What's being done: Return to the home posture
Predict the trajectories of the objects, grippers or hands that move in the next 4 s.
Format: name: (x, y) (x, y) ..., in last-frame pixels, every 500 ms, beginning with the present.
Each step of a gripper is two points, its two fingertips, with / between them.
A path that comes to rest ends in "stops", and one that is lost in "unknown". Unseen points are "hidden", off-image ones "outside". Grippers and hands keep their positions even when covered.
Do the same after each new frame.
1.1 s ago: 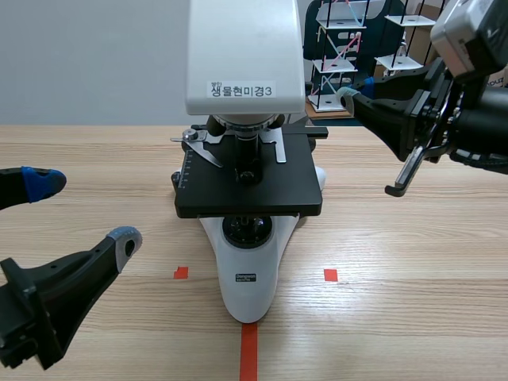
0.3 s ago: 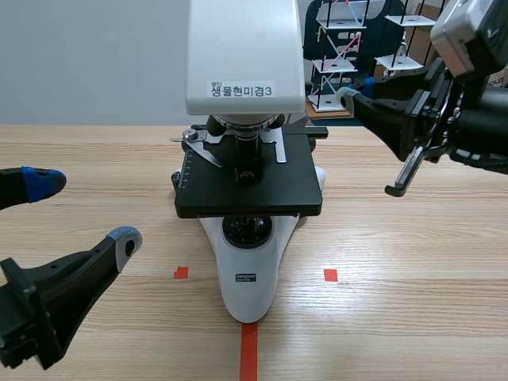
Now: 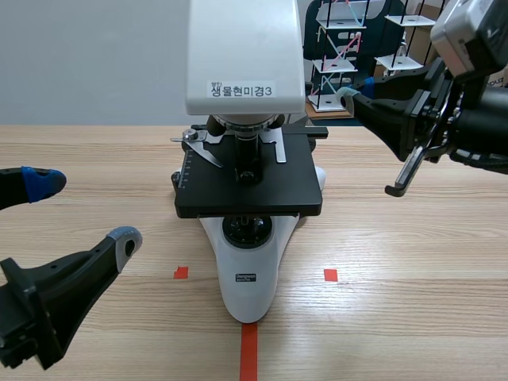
right gripper: (348, 90)/(338, 94) (348, 114)/(339, 120) (433, 150)/(381, 208) (444, 211)/(380, 271) (444, 207)/(380, 266) stops

